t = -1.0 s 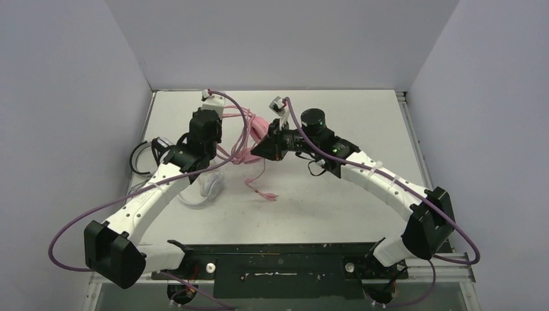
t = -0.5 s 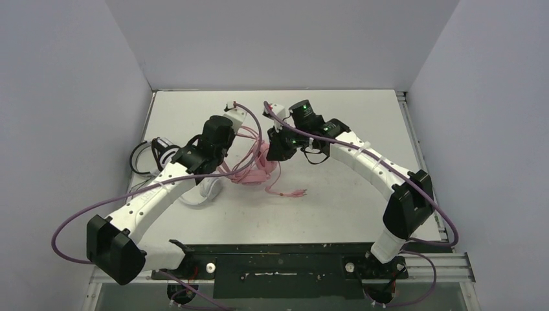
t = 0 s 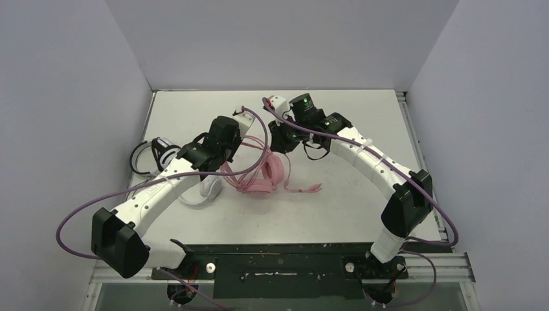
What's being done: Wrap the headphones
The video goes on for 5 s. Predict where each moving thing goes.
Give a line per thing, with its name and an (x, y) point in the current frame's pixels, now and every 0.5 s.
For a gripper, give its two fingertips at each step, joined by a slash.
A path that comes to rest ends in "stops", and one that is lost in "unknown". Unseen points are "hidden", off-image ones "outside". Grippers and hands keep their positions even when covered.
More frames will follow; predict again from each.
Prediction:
pink headphones with cable: (255, 168) (259, 175) (256, 171) (255, 162) (259, 157) (264, 151) (268, 140) (270, 132) (271, 130) (273, 130) (278, 139)
robot's left gripper: (226, 146)/(228, 147) (236, 152)/(238, 154) (225, 149)/(227, 149) (224, 144)/(226, 144) (227, 139)/(229, 139) (233, 136)/(235, 136) (234, 129)/(236, 129) (237, 124)/(239, 124) (237, 124)/(239, 123) (239, 133)/(241, 132) (249, 146)/(251, 144)
robot's right gripper: (272, 149)/(274, 147) (280, 150)/(285, 145) (303, 145)/(314, 138) (292, 185)/(308, 169) (289, 187)/(302, 173) (291, 183)/(303, 171) (293, 179)/(306, 168) (281, 169)/(293, 158) (283, 157)/(286, 154) (259, 188)/(261, 185) (253, 197)/(255, 195)

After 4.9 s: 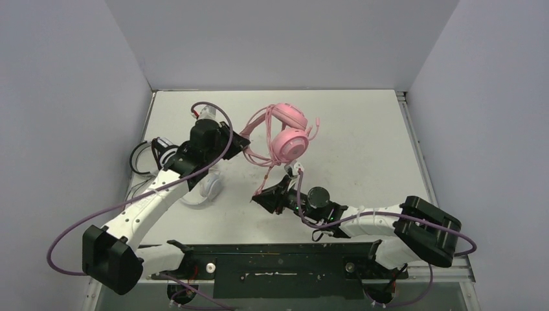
pink headphones with cable: (277, 136) (279, 148) (270, 166) (266, 159) (269, 146) stops
robot's left gripper: (247, 142)/(249, 141) (248, 150)/(250, 149) (238, 174)/(240, 173) (234, 167)/(236, 166) (239, 151)/(245, 149) (222, 146)/(244, 139) (212, 166)/(237, 169) (182, 171)/(207, 168) (173, 167)/(198, 163) (178, 158)/(202, 155) (180, 155)/(204, 153)
robot's right gripper: (253, 196)/(255, 193) (258, 191)/(261, 190) (259, 200)/(262, 200) (259, 184)/(263, 184) (265, 165)/(270, 165) (276, 164)/(298, 159) (317, 168)/(344, 163) (361, 154)/(388, 160) (358, 162)/(384, 164) (358, 155)/(383, 158) (357, 156)/(383, 159)

